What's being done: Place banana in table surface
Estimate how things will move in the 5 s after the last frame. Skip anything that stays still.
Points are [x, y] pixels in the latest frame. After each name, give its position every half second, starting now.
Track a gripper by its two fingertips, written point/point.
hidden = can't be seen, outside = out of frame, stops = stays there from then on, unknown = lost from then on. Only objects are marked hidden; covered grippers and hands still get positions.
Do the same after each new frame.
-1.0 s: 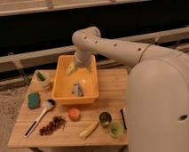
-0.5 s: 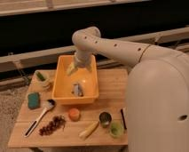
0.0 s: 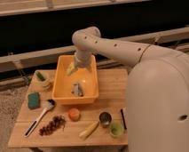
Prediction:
yellow banana: [89, 130] [89, 130] [89, 130] [89, 130] [89, 130] [89, 130] [89, 130] [89, 130] [90, 130] [90, 130] [89, 125]
robot's right gripper: [69, 75]/[88, 71] [69, 75]/[88, 71] [69, 75]/[88, 71] [69, 80]/[89, 75] [62, 98]/[82, 88] [69, 119]/[80, 98] [78, 134]/[85, 110] [78, 139]/[84, 116] [81, 139]/[87, 117] [84, 134]/[88, 120] [86, 128]/[87, 126]

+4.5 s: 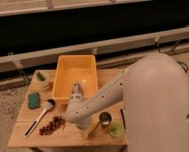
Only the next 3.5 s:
yellow banana: [90, 130] [89, 125] [88, 120] [89, 113] [100, 101] [112, 95] [117, 94] [117, 100]
metal cup: [105, 119] [106, 120] [108, 121] stops
robot's right gripper: [84, 134]/[88, 120] [86, 128]/[87, 126] [83, 122]/[84, 121] [83, 110]/[83, 109] [95, 97]/[96, 96] [107, 91]/[111, 89] [106, 91]/[122, 85] [104, 89]/[122, 83]

